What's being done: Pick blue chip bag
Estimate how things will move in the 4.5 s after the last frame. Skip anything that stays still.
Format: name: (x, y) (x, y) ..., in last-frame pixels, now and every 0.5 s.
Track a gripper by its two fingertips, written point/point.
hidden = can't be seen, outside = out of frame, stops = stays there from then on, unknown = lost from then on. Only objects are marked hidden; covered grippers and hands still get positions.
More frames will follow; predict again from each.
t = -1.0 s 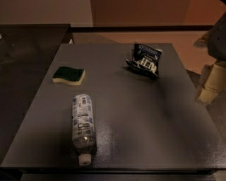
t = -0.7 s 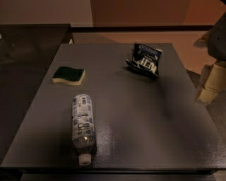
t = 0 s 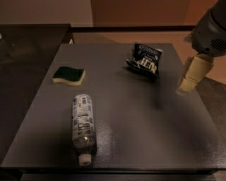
blue chip bag: (145, 61) (145, 61) (145, 61) (145, 61) (145, 61) (145, 61) (144, 61) (142, 60) (141, 57) (141, 49)
robot gripper: (180, 93)/(185, 40) (163, 85)/(175, 41) (152, 79)/(169, 43) (144, 75)/(162, 45) (138, 75)/(156, 47) (134, 74)/(151, 50) (135, 71)/(145, 57) (136, 67)/(140, 60) (136, 62)/(139, 56) (136, 53)/(140, 49)

